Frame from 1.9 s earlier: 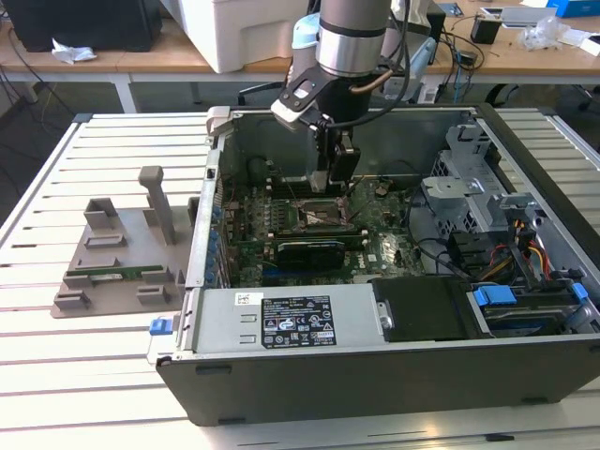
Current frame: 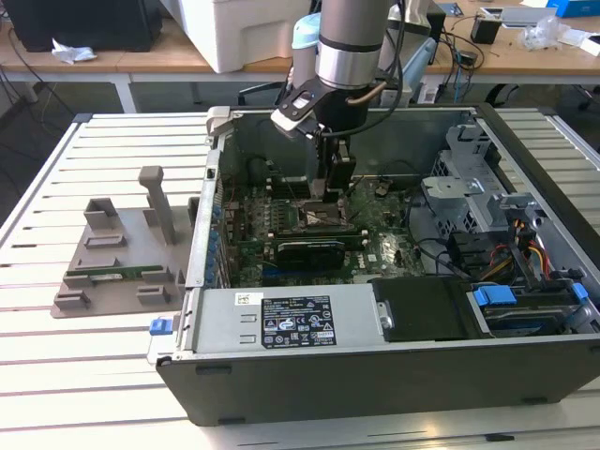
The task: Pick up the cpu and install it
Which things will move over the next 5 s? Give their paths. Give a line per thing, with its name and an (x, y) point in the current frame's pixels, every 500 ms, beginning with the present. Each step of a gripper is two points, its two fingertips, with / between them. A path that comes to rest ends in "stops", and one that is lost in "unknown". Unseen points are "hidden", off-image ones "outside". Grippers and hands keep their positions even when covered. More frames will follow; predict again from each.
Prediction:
silver square CPU: (322, 189) (322, 192) (322, 195) (322, 201) (321, 205) (321, 207) (320, 209) stops
gripper: (328, 200)/(323, 182) (328, 203)/(323, 185) (327, 207)/(323, 189) (326, 212)/(323, 194) (325, 218)/(322, 200) (325, 221)/(321, 203) stops

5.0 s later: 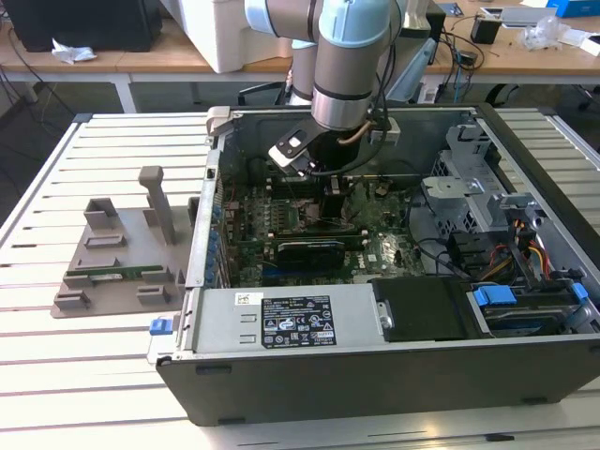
gripper: (323, 225)/(320, 204) (323, 225)/(319, 204) (323, 225)/(319, 204) (322, 224)/(319, 203) (322, 223)/(319, 202) (322, 217)/(320, 202) stops

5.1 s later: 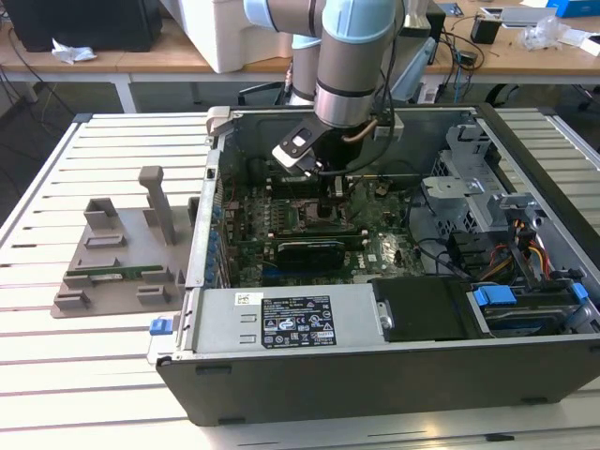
gripper: (323, 214)/(323, 214) (327, 210)/(327, 210) (328, 203)/(328, 203) (329, 195)/(329, 194) (331, 178)/(331, 178) (332, 163)/(332, 162) (333, 154)/(333, 154) (333, 154)/(333, 154) (333, 154)/(333, 153) (334, 153)/(334, 153) (339, 153)/(339, 153)

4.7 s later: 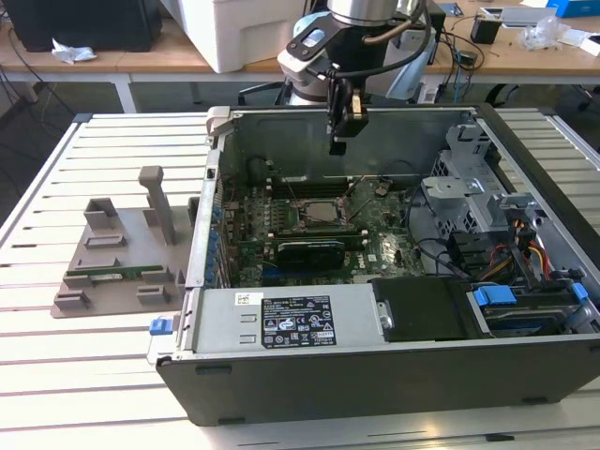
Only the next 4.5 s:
gripper: (335, 153)/(335, 153) (352, 153)/(352, 152) (366, 152)/(366, 151) (381, 151)/(381, 151) (386, 153)/(386, 153) (387, 159)/(387, 159) (386, 166)/(386, 165) (385, 174)/(385, 173) (385, 179)/(385, 178) (383, 185)/(383, 185)

